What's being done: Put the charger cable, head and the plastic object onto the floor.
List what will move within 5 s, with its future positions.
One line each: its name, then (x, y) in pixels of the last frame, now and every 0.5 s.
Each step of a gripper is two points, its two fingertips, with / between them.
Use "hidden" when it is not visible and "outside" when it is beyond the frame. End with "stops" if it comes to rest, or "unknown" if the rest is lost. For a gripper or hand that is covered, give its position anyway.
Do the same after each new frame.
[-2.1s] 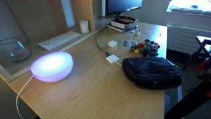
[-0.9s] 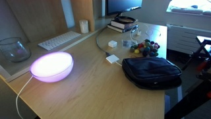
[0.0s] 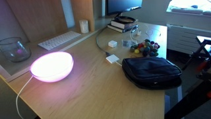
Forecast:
white charger cable: (144, 32) (144, 32) (144, 32) (144, 32) (144, 32) (144, 32) (145, 32) (145, 32) (148, 32) (152, 31) (157, 30)
gripper: outside outside (152, 14)/(163, 16) (145, 21)/(155, 24) (145, 25)/(154, 28) (145, 26)/(153, 28) (147, 27)/(149, 28) (148, 27)/(148, 27) (150, 21)/(150, 21) (163, 20)/(163, 20) (168, 20)/(168, 20)

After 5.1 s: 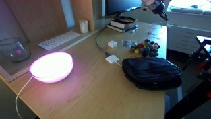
white charger cable: (157, 30) (157, 30) (157, 30) (157, 30) (157, 30) (157, 30) (159, 30) (162, 30) (167, 29) (172, 29) (168, 28)
gripper: (167, 20)/(167, 20) (159, 22)/(161, 24) (153, 20)/(161, 24) (155, 20)/(166, 22) (157, 21)/(168, 22) (158, 25)/(164, 26) (162, 23)/(163, 24) (169, 24)/(170, 24) (179, 23)/(180, 23) (185, 19)/(186, 19) (187, 17)/(189, 17)

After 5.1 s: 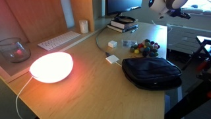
gripper: (186, 17)/(189, 17) (182, 15)/(189, 18) (172, 17)/(180, 20) (159, 18)/(170, 20) (159, 22)/(173, 20) (155, 16)/(170, 15) (153, 13)/(168, 12) (152, 21)/(167, 20) (136, 26)/(151, 25) (126, 26)/(140, 26) (124, 25)/(138, 26)

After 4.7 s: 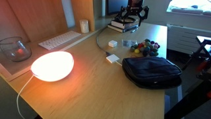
gripper: (124, 25)/(138, 26) (126, 28)/(140, 28) (128, 37)/(142, 36) (122, 38)/(135, 36) (116, 39)/(128, 36) (110, 39)/(123, 37) (110, 41)/(122, 39) (111, 43)/(122, 40) (110, 43)/(122, 39) (110, 45)/(121, 41) (110, 45)/(120, 42)

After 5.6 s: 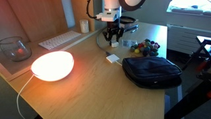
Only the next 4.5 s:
white charger head: (114, 44) (116, 41) (122, 38) (128, 34) (136, 33) (141, 36) (142, 38) (144, 40) (146, 41) (149, 42)
gripper: (111, 45)/(117, 43) (112, 42)/(118, 41) (118, 41)/(124, 39) (124, 35)/(130, 33) (135, 32)/(141, 30) (137, 38)/(142, 35) (138, 41)/(143, 37) (138, 43)/(143, 38) (137, 45)/(141, 39) (143, 45)/(145, 39)

